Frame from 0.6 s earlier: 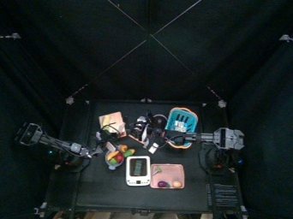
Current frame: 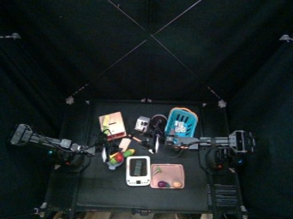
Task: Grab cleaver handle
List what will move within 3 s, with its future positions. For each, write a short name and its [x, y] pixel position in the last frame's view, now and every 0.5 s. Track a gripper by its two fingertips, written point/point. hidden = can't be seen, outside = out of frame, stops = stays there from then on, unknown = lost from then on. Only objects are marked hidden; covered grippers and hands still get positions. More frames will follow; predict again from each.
robot's left gripper: [121, 147]/[122, 151] [120, 155]/[119, 157] [124, 157]/[123, 156] [124, 153]/[124, 151] stops
robot's right gripper: [140, 146]/[142, 137] [144, 150]/[145, 139] [144, 146]/[145, 135] [140, 145]/[140, 135] [135, 141]/[135, 132] [135, 142]/[134, 134] [135, 141]/[134, 136]

